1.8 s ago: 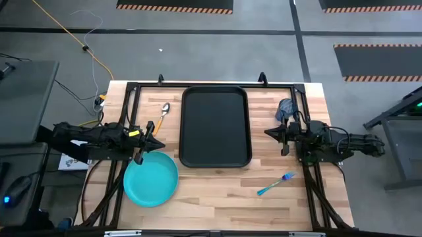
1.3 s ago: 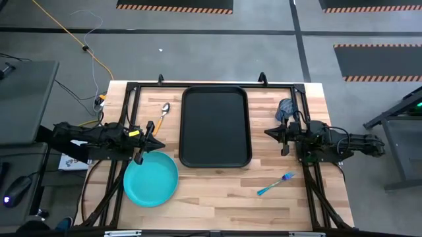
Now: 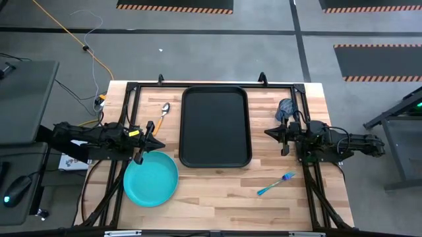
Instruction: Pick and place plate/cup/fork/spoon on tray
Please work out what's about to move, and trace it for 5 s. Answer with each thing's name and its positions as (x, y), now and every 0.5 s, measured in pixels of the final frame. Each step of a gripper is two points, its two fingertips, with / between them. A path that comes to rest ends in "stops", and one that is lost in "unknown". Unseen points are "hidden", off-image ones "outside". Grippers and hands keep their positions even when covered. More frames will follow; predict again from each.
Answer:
robot's right gripper: (264, 132)/(264, 132) (264, 132)/(264, 132) (264, 132)/(264, 132) (264, 132)/(264, 132) (264, 132)/(264, 132) (284, 120)/(284, 120) (278, 110)/(278, 108) (271, 94)/(280, 88) (278, 109)/(287, 104) (276, 115)/(284, 111) (277, 114)/(285, 110)

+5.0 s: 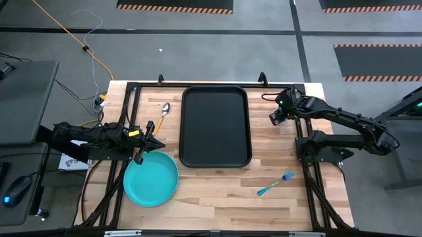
translucent blue cup: (285, 111) (277, 97) (269, 82) (244, 89) (237, 98) stops
robot's right gripper: (277, 114)/(285, 110) (281, 112)/(281, 112) (271, 86)/(271, 85) (237, 88)/(237, 88) (233, 98)/(233, 98) (232, 100)/(233, 99) (231, 99)/(232, 98) (230, 103)/(234, 97) (235, 101)/(239, 95) (253, 106)/(258, 99) (258, 106)/(261, 100)

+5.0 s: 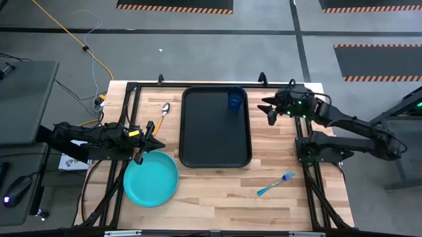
orange-handled spoon: (161, 119) (161, 119) (161, 119) (161, 119) (161, 119) (161, 119) (161, 119) (161, 119) (167, 114) (189, 126) (206, 142)
robot's left gripper: (165, 146)/(165, 146) (165, 146)/(165, 146) (159, 117)/(159, 118) (155, 105)/(162, 110) (152, 113)/(160, 116) (157, 117)/(165, 120) (156, 117)/(164, 121) (160, 120)/(161, 121) (162, 113)/(164, 113) (188, 125)/(189, 126) (216, 143)/(217, 145)

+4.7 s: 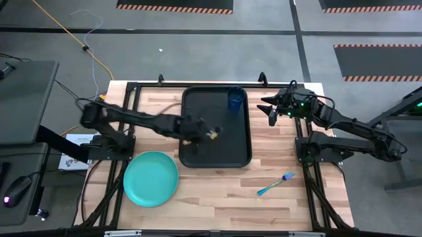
orange-handled spoon: (202, 136) (209, 147) (214, 153) stops
robot's left gripper: (203, 135)/(203, 137) (214, 147)/(214, 148) (214, 151)/(214, 152) (214, 151)/(214, 154) (214, 150)/(214, 155) (213, 147)/(213, 156) (211, 144)/(212, 153) (200, 113)/(202, 123) (187, 104)/(191, 114) stops

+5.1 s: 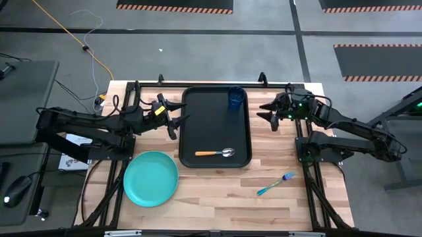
blue fork: (276, 184) (276, 184) (276, 184) (276, 184) (276, 184) (274, 178) (266, 173) (244, 150) (224, 143) (215, 141) (214, 142)
robot's right gripper: (257, 114)/(259, 107) (260, 154)/(258, 147) (275, 183)/(276, 176) (279, 186)/(279, 178) (279, 184)/(280, 176) (279, 177)/(279, 176) (277, 174)/(277, 174) (248, 149)/(248, 149) (228, 141)/(228, 141) (221, 142)/(221, 142) (220, 142)/(220, 142)

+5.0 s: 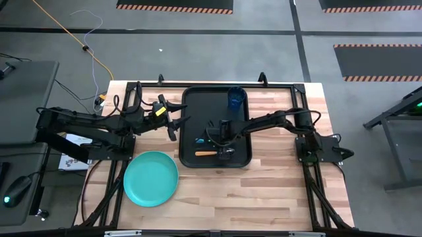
robot's left gripper: (188, 106)/(191, 115) (188, 106)/(191, 115) (188, 106)/(191, 115) (188, 106)/(191, 115) (188, 106)/(191, 115) (188, 106)/(191, 115) (188, 107)/(191, 117) (187, 105)/(191, 114) (188, 105)/(191, 115) (188, 106)/(191, 115) (189, 148)/(187, 158)
robot's right gripper: (220, 142)/(220, 142) (218, 144)/(218, 143) (218, 146)/(218, 144) (218, 148)/(218, 142) (220, 144)/(219, 138) (222, 146)/(221, 139) (226, 142)/(226, 135) (234, 126)/(235, 118) stops

